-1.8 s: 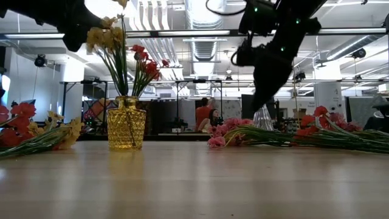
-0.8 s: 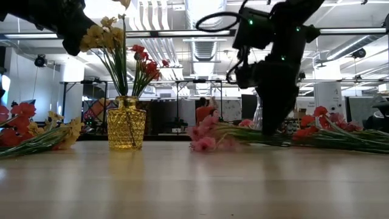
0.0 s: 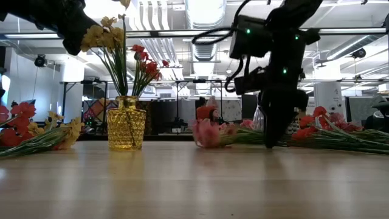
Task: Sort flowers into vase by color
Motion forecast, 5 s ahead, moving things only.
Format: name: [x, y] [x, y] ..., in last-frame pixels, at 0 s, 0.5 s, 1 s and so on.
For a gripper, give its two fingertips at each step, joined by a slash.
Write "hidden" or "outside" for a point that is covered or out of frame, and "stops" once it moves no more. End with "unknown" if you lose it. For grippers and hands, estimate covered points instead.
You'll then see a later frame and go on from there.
pink flower bunch: [254, 136] [254, 134] [252, 124] [251, 78] [247, 53] [243, 36] [239, 18] [245, 21] [252, 28] [257, 27] [253, 42]
robot's right gripper: [271, 147]/[268, 143] [269, 146]/[268, 142] [266, 137]/[266, 137] [253, 86]/[253, 86] [241, 45]/[241, 46] [228, 17]/[229, 17] [232, 14]/[232, 14] [251, 20]/[251, 20] [250, 34]/[250, 34] [253, 30]/[253, 30] [247, 45]/[247, 45]

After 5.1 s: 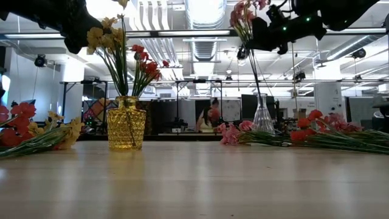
pink flower bunch: [252, 46] [250, 63] [249, 62] [251, 63] [252, 63] [251, 66] [248, 68] stops
robot's left gripper: [111, 42]/[111, 35] [111, 42]/[111, 35] [111, 42]/[111, 35] [109, 48]/[110, 40] [106, 54]/[107, 46] [98, 64]/[100, 57] [96, 59]/[98, 50] [89, 36]/[91, 26] [82, 46]/[88, 40] [75, 50]/[82, 42] [79, 45]/[84, 37]
robot's right gripper: [246, 47]/[246, 47] [244, 50]/[247, 51] [246, 50]/[251, 52] [254, 52]/[260, 55] [257, 58]/[265, 62] [266, 62]/[275, 67] [269, 68]/[278, 72] [269, 67]/[278, 72] [270, 68]/[277, 76] [284, 73]/[290, 84] [291, 96]/[297, 103]

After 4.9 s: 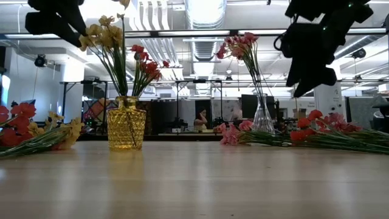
pink flower bunch: [266, 136] [266, 136] [265, 136] [266, 137] [257, 129] [240, 82] [227, 25] [239, 21] [252, 17] [260, 17] [264, 22]
robot's left gripper: [80, 46]/[86, 38] [76, 45]/[82, 40] [77, 45]/[82, 41] [77, 45]/[82, 41] [77, 46]/[82, 42] [77, 46]/[82, 43] [77, 46]/[82, 43] [78, 48]/[83, 45] [71, 47]/[75, 44] [72, 34]/[76, 30] [74, 31]/[78, 27]
robot's right gripper: [290, 88]/[297, 97] [281, 113]/[287, 115] [274, 138]/[279, 133] [270, 148]/[274, 143] [270, 140]/[270, 140] [237, 79]/[237, 79] [217, 13]/[217, 13] outside outside [256, 8]/[256, 8] [261, 15]/[261, 15]

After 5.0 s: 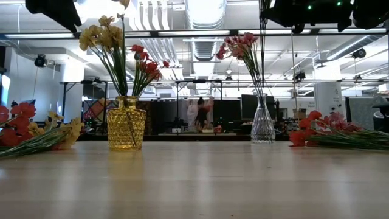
pink flower bunch: [264, 22] [260, 26] [259, 28] [257, 31] [254, 37] [251, 42] [250, 46] stops
robot's right gripper: [261, 15]/[261, 15] [256, 20]/[256, 20] [255, 23]/[255, 23] [254, 27]/[254, 27] [249, 35]/[249, 36] [247, 41]/[247, 41] [247, 46]/[247, 46] [246, 48]/[250, 50] [251, 56]/[257, 59] [250, 67]/[255, 68] [248, 61]/[252, 61]

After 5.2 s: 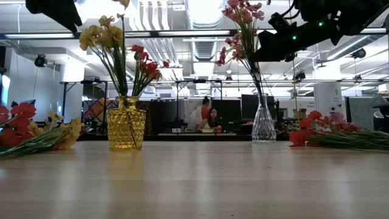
pink flower bunch: [249, 48] [249, 49] [251, 54] [253, 59] [255, 63] stops
robot's left gripper: [75, 31]/[79, 27] [75, 31]/[79, 27] [75, 31]/[79, 27] [75, 31]/[79, 27] [75, 31]/[79, 27] [75, 31]/[79, 27] [75, 31]/[79, 27] [74, 31]/[79, 27] [70, 35]/[76, 29] [35, 45]/[43, 41] outside
robot's right gripper: [249, 61]/[252, 61] [251, 62]/[251, 62] [254, 70]/[254, 70] [257, 76]/[257, 76] [259, 81]/[259, 81] [261, 86]/[261, 86] [259, 86]/[263, 86] [260, 83]/[264, 83] [264, 75]/[268, 77] [264, 67]/[268, 70] [264, 61]/[267, 64]

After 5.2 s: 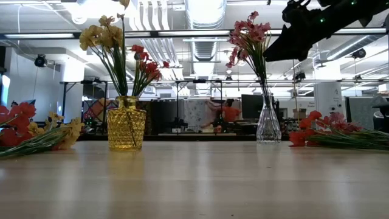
red flower bunch: [15, 127] [15, 127] [15, 127] [15, 127] [18, 125] [20, 113] [17, 97] hidden hidden hidden [151, 9]
yellow flower bunch: [44, 139] [44, 139] [44, 139] [44, 139] [49, 139] [53, 137] [51, 136] [52, 138] [54, 140] stops
robot's right gripper: [264, 57]/[266, 61] [263, 53]/[264, 57] [264, 54]/[265, 58] [264, 54]/[265, 58] [264, 55]/[265, 59] [265, 55]/[265, 59] [265, 55]/[265, 59] [264, 47]/[263, 54] [262, 7]/[256, 17] outside/[256, 5] outside

